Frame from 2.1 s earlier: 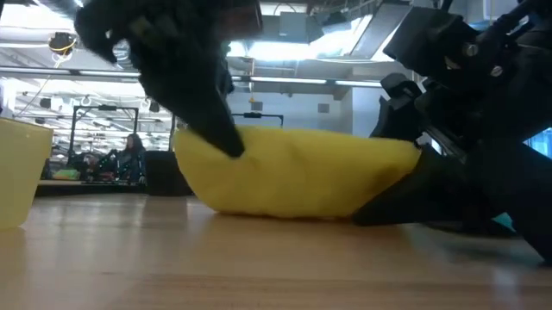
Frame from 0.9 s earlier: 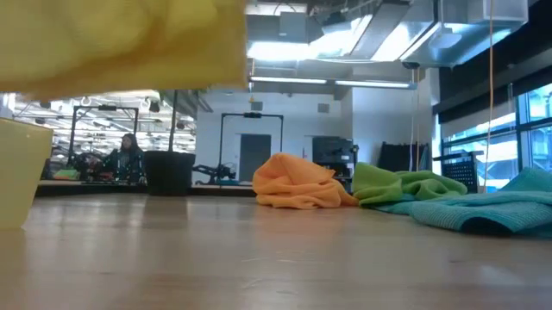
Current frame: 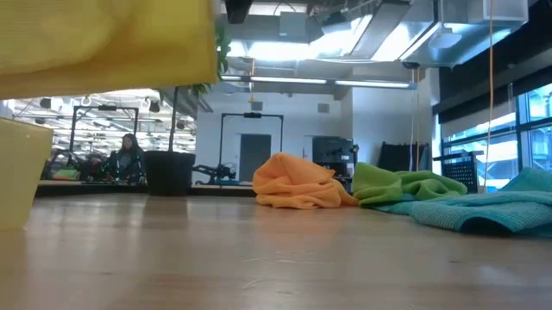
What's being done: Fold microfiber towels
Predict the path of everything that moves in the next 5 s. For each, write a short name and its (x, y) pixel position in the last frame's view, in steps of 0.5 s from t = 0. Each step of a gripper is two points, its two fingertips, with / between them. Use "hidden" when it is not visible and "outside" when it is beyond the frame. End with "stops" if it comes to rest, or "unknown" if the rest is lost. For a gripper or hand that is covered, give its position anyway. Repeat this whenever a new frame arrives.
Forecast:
yellow microfiber towel: (99, 39) (67, 66) (34, 94) (8, 117) (7, 118) (15, 100) (50, 37) (55, 46) (37, 70) (19, 95) (134, 52)

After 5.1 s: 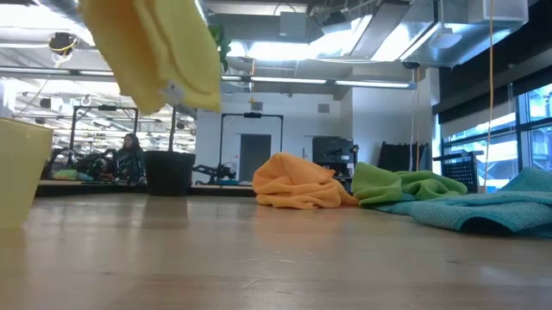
yellow microfiber towel: (157, 43) (188, 47) (213, 50) (206, 48) (155, 39) (43, 10) hidden hidden hidden hidden hidden
robot's right gripper: outside outside (187, 9)/(233, 19) (218, 36)/(245, 35) (199, 6)/(200, 6) outside outside outside outside outside outside

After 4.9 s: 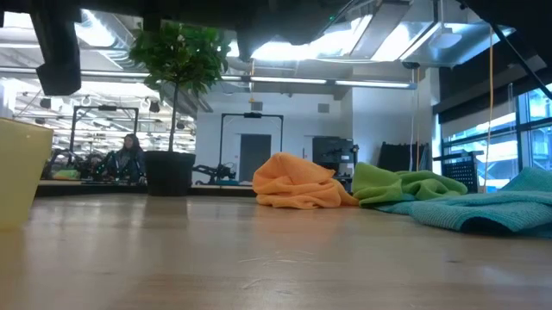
robot's left gripper: outside outside outside outside outside outside (106, 11)/outside (183, 41)/(166, 26) (164, 68)/(164, 68) (172, 53)/(171, 53) (169, 20)/(169, 20)
robot's right gripper: outside outside outside outside outside outside outside outside (321, 50)/(320, 54) (316, 40)/(314, 45) (344, 15)/(342, 21)

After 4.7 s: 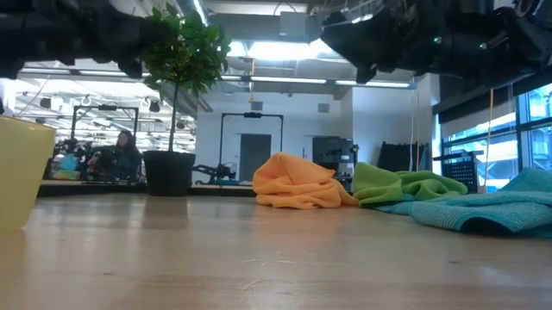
robot's left gripper: (171, 30)/(170, 29) (167, 18)/(166, 16) (167, 13)/(167, 13) (170, 20)/(164, 12) (170, 20)/(164, 13) (170, 21)/(165, 14) (173, 27)/(169, 20) (174, 29)/(170, 22) (173, 27)/(169, 20) (168, 20)/(164, 15) (173, 33)/(173, 33)
robot's right gripper: (325, 30)/(323, 35) (349, 22)/(347, 27) (350, 28)/(350, 28) (351, 25)/(351, 25) (353, 21)/(353, 21) (354, 19)/(353, 20) (352, 21)/(352, 22) (352, 19)/(352, 20) (355, 16)/(355, 17) (357, 15)/(356, 16) (354, 22)/(354, 23)

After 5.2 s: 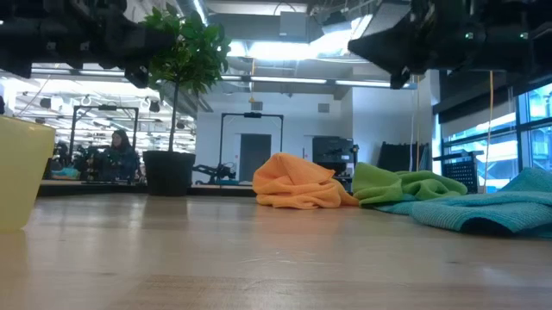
orange microfiber towel: (298, 183) (298, 183) (298, 183) (298, 183) (296, 185) (295, 179) (294, 172) (281, 158) (272, 159) (268, 160) (267, 161)
robot's left gripper: (176, 43)/(176, 43) (179, 53)/(178, 51) (181, 50)/(178, 45) (182, 52)/(177, 44) (181, 56)/(176, 48) (181, 56)/(176, 48) (181, 65)/(175, 57) (199, 64)/(192, 52) (245, 67)/(243, 58) (261, 82)/(256, 79) (262, 83)/(253, 86)
robot's right gripper: (348, 44)/(348, 45) (334, 75)/(334, 76) (330, 105)/(335, 112) (323, 154)/(331, 160) (314, 178)/(322, 184) (306, 164)/(306, 165) (284, 109)/(284, 109) (262, 65)/(262, 65) (254, 71)/(254, 72) stops

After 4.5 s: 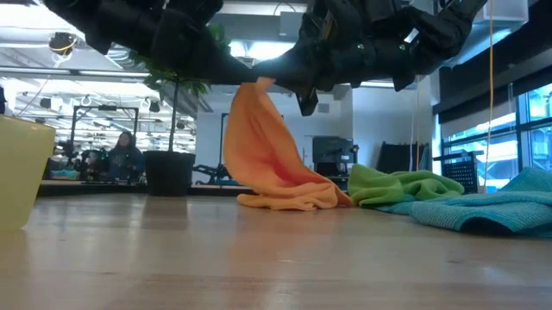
orange microfiber towel: (268, 160) (267, 161) (266, 162) (265, 163) (247, 154) (228, 146) (217, 140) (219, 139) (229, 132) (256, 113) (256, 108)
robot's left gripper: (261, 82)/(256, 79) (262, 83)/(253, 86) (260, 87)/(253, 88) (259, 102)/(258, 102) (238, 96)/(238, 96) (195, 42)/(195, 42) (189, 44)/(189, 44) (190, 44)/(190, 44) (198, 39)/(198, 39) (214, 3)/(214, 3) (212, 35)/(212, 35)
robot's right gripper: (254, 70)/(254, 70) (257, 73)/(257, 73) (259, 80)/(259, 81) (259, 80)/(259, 81) (262, 61)/(258, 79) (279, 121)/(281, 122) (285, 180)/(286, 179) (288, 198)/(292, 195) (293, 122)/(293, 122) (320, 31)/(320, 31) (319, 23)/(319, 23)

